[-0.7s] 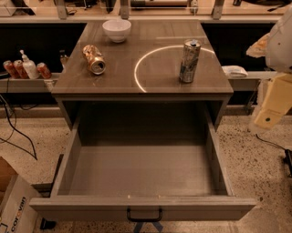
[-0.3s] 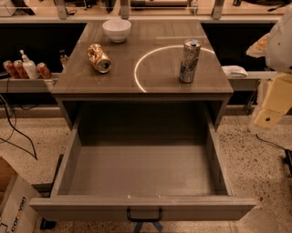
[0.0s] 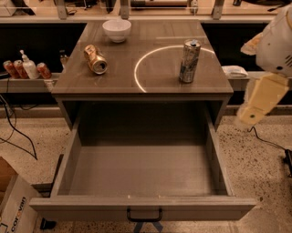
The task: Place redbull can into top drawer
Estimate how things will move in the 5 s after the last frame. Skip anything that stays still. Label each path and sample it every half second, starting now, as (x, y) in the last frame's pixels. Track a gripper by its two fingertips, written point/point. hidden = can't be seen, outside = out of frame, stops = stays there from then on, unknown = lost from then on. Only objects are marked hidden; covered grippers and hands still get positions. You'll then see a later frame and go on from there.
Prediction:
Red Bull can: (190, 61) (190, 61) (190, 61) (190, 61) (190, 61) (191, 60) (191, 60) (180, 71) (169, 82) (157, 97) (143, 124)
robot gripper: (239, 123)/(242, 50) (212, 111)/(230, 47) (194, 94)/(222, 43) (188, 80)/(216, 38) (185, 73)/(209, 40) (185, 68)/(201, 46) (185, 64)/(193, 51) (173, 77)/(182, 62) (162, 91)/(171, 73) (149, 107)/(157, 86) (134, 135)/(143, 113)

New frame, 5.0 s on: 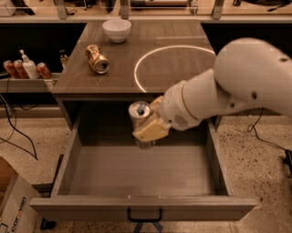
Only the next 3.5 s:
Red Bull can: (143, 124) (139, 140) (140, 147) (142, 151) (141, 156) (141, 158) (143, 156) (145, 154)
robot gripper: (134, 135)/(143, 113) (131, 149)/(140, 128) (132, 155)/(141, 135) (134, 159)/(143, 139) (134, 164)/(142, 144) (135, 167)/(143, 147) (136, 166)/(145, 145) (136, 165)/(148, 142)

